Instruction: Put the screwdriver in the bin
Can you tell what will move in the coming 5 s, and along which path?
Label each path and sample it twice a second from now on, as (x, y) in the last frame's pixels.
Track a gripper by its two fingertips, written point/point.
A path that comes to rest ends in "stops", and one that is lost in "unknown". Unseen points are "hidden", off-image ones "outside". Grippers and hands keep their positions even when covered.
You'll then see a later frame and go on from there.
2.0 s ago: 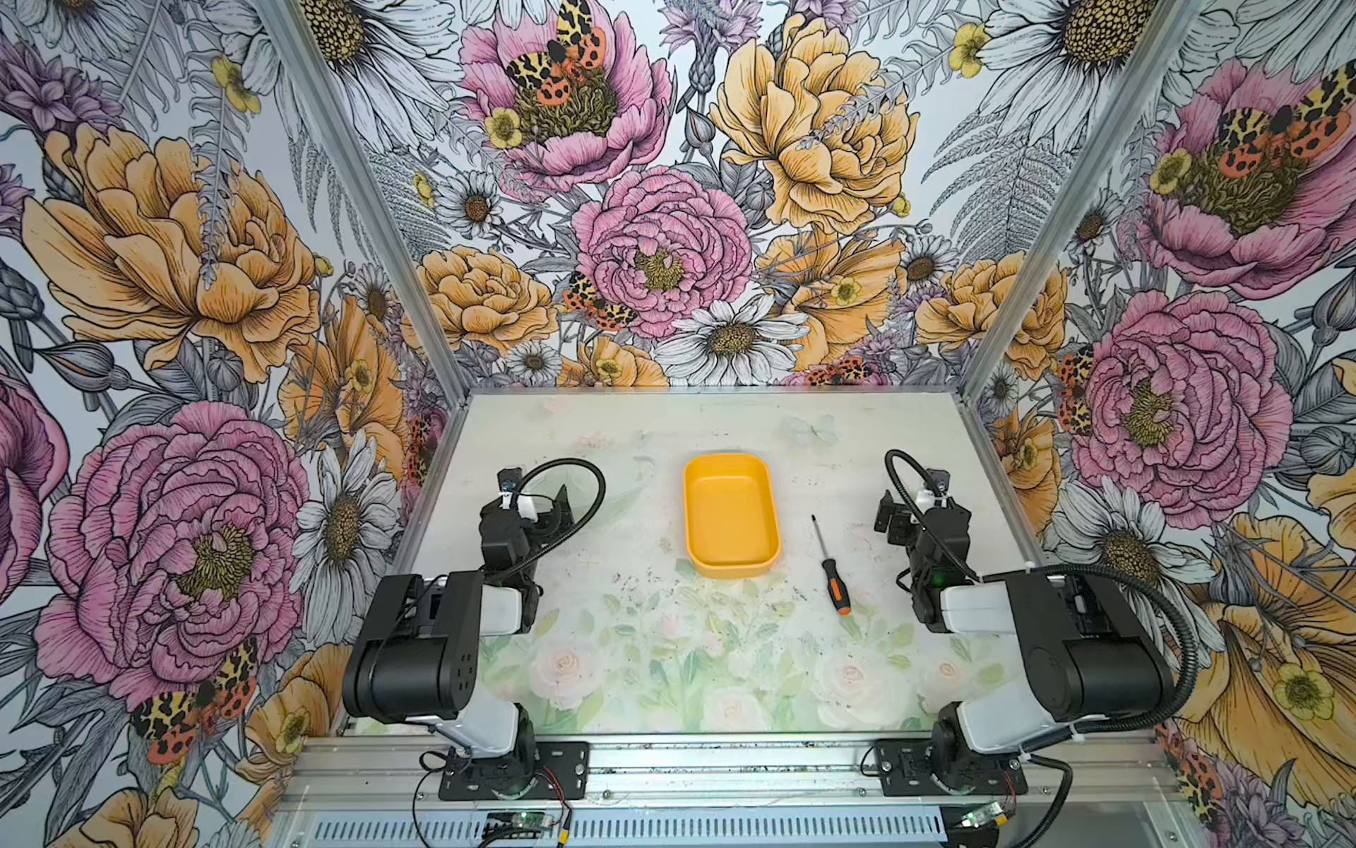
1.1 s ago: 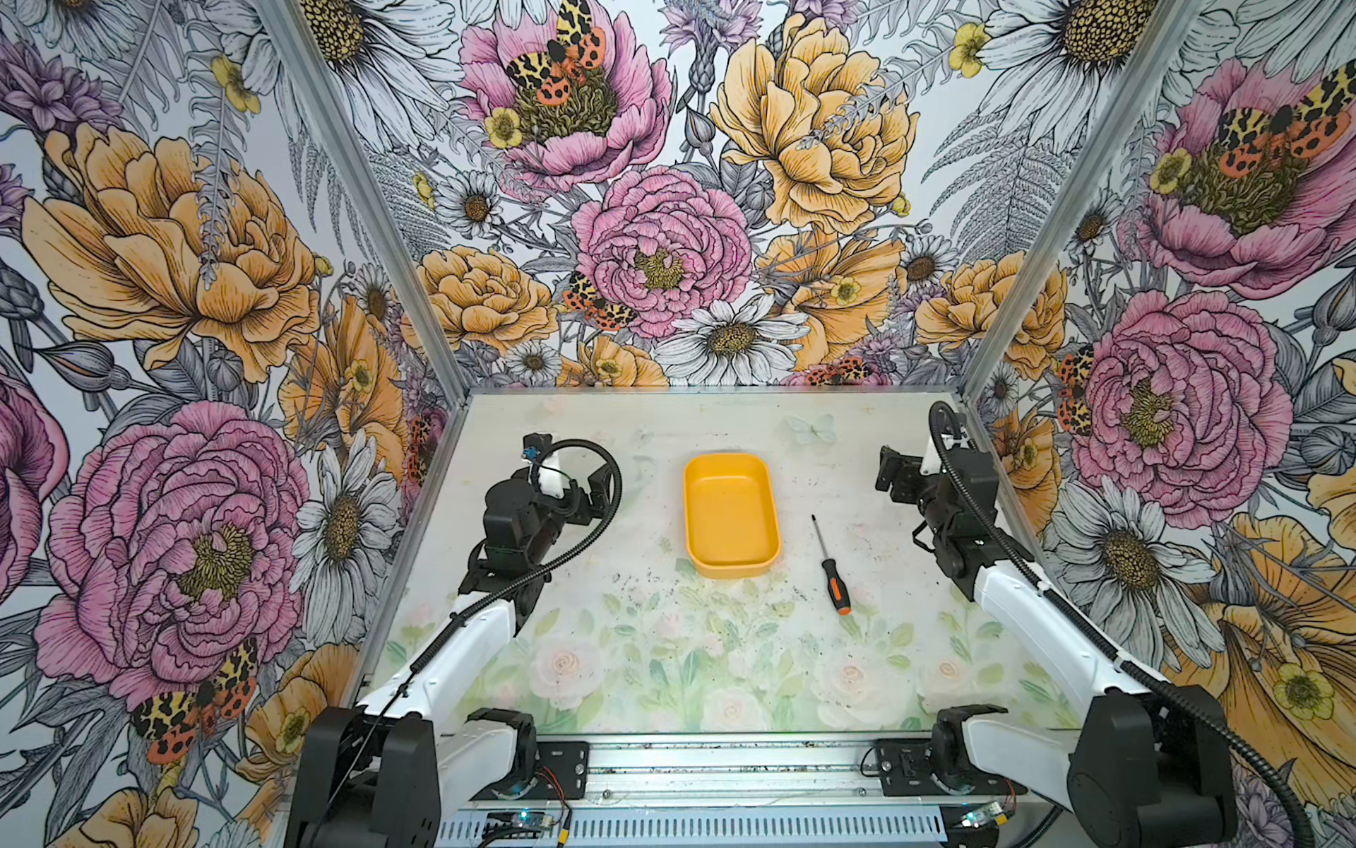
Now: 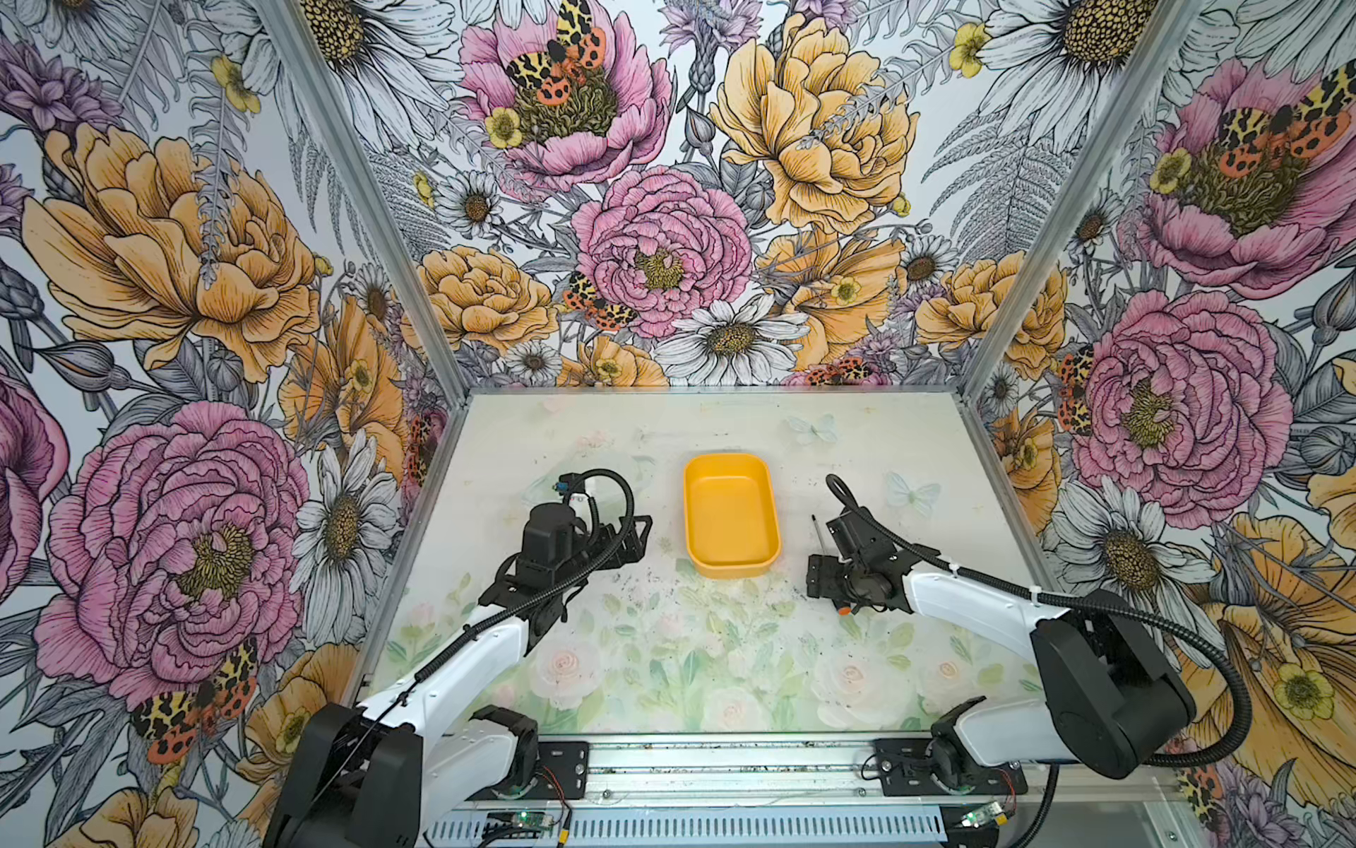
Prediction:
black and orange screwdriver: (831, 568) (831, 568) (828, 568) (814, 553) (779, 472) (745, 492) (735, 506) (729, 513) stops
right gripper: (811, 585)/(856, 579) (820, 587)/(854, 581) (824, 587)/(843, 583) (809, 566)/(828, 562) (773, 485)/(793, 481) (739, 508)/(758, 504) (729, 526)/(748, 522) (722, 534)/(742, 530) stops

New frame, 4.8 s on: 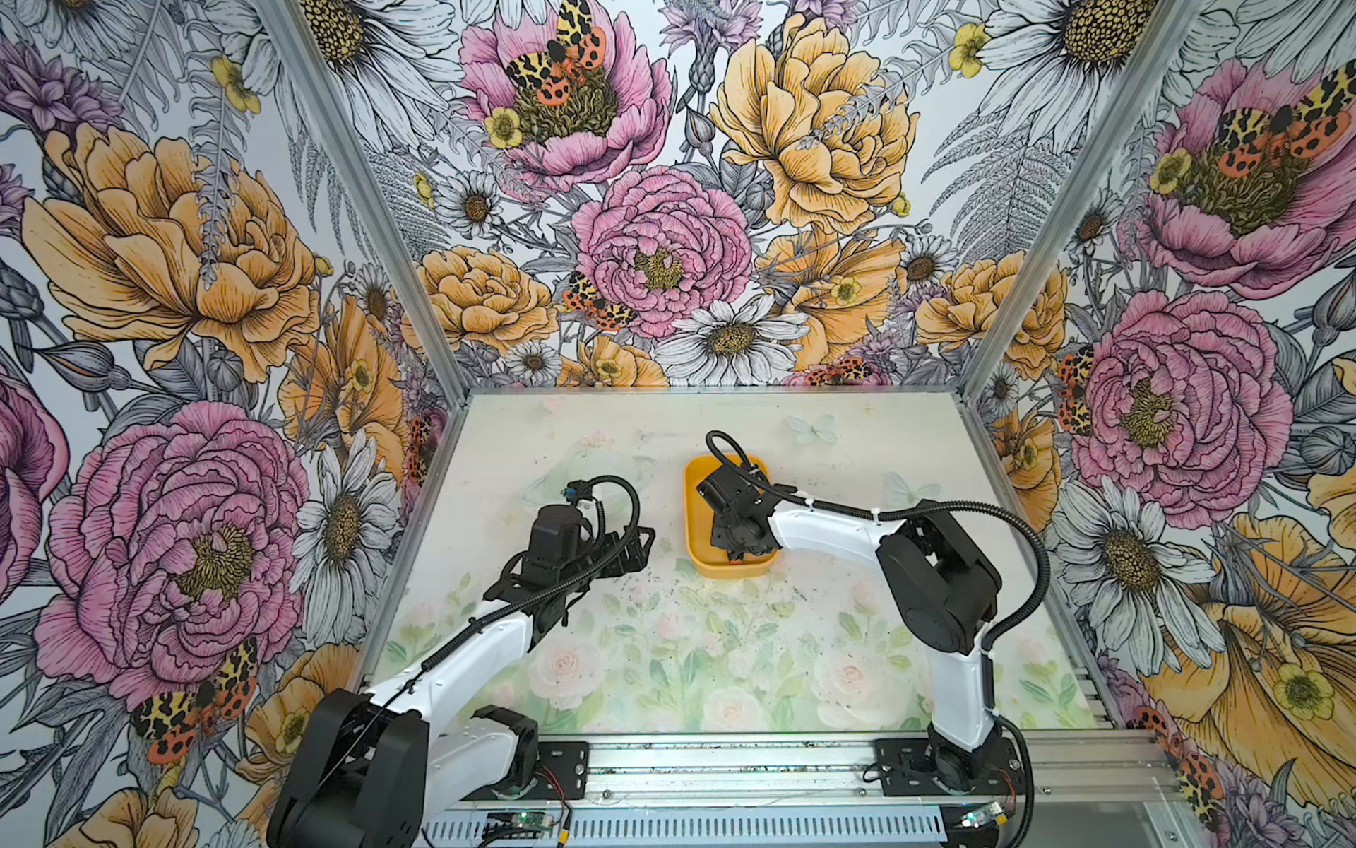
left gripper: (617, 526)/(655, 530) (614, 524)/(652, 529) (604, 518)/(645, 521) (571, 497)/(619, 496) (524, 492)/(577, 490) (485, 492)/(542, 490) (504, 491)/(560, 488) stops
right gripper: (718, 543)/(744, 538) (716, 538)/(753, 533) (723, 523)/(767, 519) (805, 502)/(852, 501) (882, 500)/(931, 501) (890, 498)/(941, 498) (890, 490)/(941, 490) stops

